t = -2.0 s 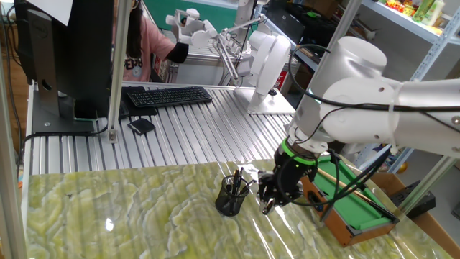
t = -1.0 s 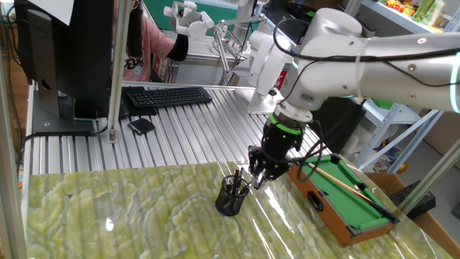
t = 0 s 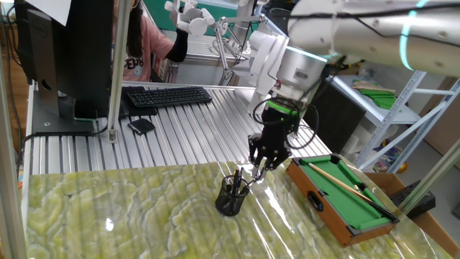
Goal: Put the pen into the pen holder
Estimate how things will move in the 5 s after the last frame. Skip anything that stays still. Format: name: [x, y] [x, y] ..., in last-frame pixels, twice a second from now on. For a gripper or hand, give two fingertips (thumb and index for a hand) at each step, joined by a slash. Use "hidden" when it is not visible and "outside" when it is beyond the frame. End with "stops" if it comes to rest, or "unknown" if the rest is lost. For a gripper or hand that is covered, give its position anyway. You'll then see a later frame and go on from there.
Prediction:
operator's hand: [178, 22]/[180, 17] [177, 22]/[179, 17] [175, 23]/[178, 19] [173, 24]/[175, 20] [171, 26]/[174, 21] [170, 26]/[172, 22] [169, 27]/[171, 23] [168, 28]/[170, 23] stops
gripper: [254, 179]/[257, 180] [252, 180]/[255, 181] [249, 182]/[252, 183] [244, 186]/[247, 187] [239, 186]/[242, 188] [237, 186]/[240, 187] [234, 187]/[237, 189] [232, 188]/[235, 190] [229, 189]/[232, 190] [226, 187]/[229, 188] [225, 179]/[228, 181]

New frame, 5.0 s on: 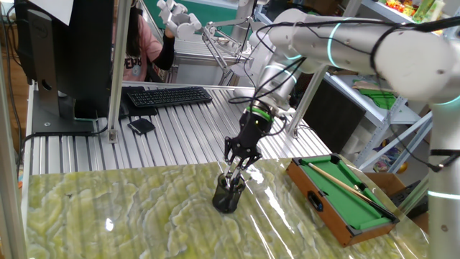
gray pen: [229, 187] [229, 187] [229, 187] [229, 187] [229, 187] [228, 187] [228, 187] [230, 185] [238, 180] [253, 172] [267, 164]
operator's hand: [165, 27]/[167, 22] [165, 27]/[167, 22] [166, 29]/[168, 24] [166, 29]/[168, 25] [166, 30]/[168, 25] [166, 30]/[168, 26] [166, 30]/[168, 26] [167, 29]/[169, 25] [171, 27]/[173, 22] [175, 24]/[178, 20] [180, 21]/[182, 17]
gripper: [225, 179]/[228, 181] [226, 184]/[229, 185] [226, 185]/[229, 187] [226, 185]/[229, 187] [226, 186]/[229, 187] [226, 186]/[229, 187] [225, 185]/[231, 188] [228, 183]/[234, 186] [237, 180]/[242, 183] [251, 179]/[251, 179] [261, 179]/[261, 179]

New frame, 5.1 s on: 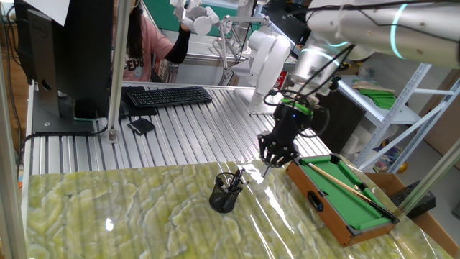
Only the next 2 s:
gray pen: [270, 163] [279, 163] [285, 166] [289, 168] [293, 169]
gripper: [265, 178]/[265, 178] [271, 181]/[271, 181] [277, 181]/[277, 181] [281, 181]/[281, 181] [281, 183]/[281, 183]

